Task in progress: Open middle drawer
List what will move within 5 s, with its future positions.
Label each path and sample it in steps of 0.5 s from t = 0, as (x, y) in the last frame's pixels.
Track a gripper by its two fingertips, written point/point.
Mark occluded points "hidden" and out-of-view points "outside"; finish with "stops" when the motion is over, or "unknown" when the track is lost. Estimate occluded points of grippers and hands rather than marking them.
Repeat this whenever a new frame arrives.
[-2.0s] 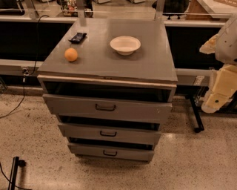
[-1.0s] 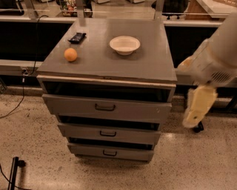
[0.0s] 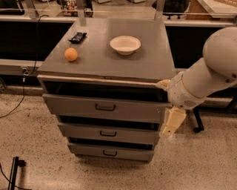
robot gripper: (157, 85)/(164, 135) (148, 98)/(152, 147) (145, 98)/(144, 145) (142, 102)/(141, 148) (134, 113)/(135, 156) (130, 118)/(131, 159) (129, 120)/(131, 160) (127, 125)/(130, 164) (125, 132)/(129, 170) (129, 128)/(131, 165) (133, 125)/(134, 160)

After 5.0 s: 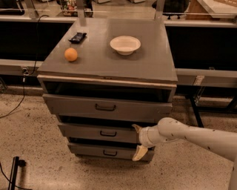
grey drawer with black handle: (109, 131) (109, 131) (109, 131) (108, 134) (108, 138) stops
robot gripper: (133, 125)/(134, 160) (131, 124)/(133, 154) (130, 127)/(131, 145) (128, 134)/(129, 146) (126, 143)/(126, 149) (123, 145)/(126, 155) (123, 137)/(129, 166) (121, 133)/(127, 160) (120, 134)/(125, 155) (119, 138)/(122, 149) (118, 142)/(120, 144)

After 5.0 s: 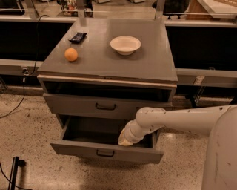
robot gripper: (118, 142)/(120, 144) (119, 144)/(120, 146) (120, 144)/(121, 146) (121, 144)/(122, 146) (122, 144)/(123, 146) (122, 145)/(123, 147) (122, 147)/(123, 149) (119, 148)/(120, 150) (117, 147)/(118, 149) (115, 146)/(116, 148) (115, 145)/(116, 147)

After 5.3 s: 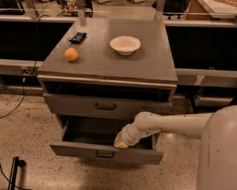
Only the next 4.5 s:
grey drawer with black handle: (107, 141) (107, 141) (107, 141) (106, 145) (106, 147) (106, 147) (106, 147) (106, 147) (106, 150) (106, 150)
robot gripper: (114, 144)/(115, 146) (116, 143)/(117, 145) (115, 144)/(116, 146) (114, 151)/(115, 153) (112, 157)/(113, 159) (110, 152)/(111, 154) (105, 150)/(106, 152) (102, 152)/(103, 155) (99, 157)/(101, 159) (99, 159)/(100, 162)

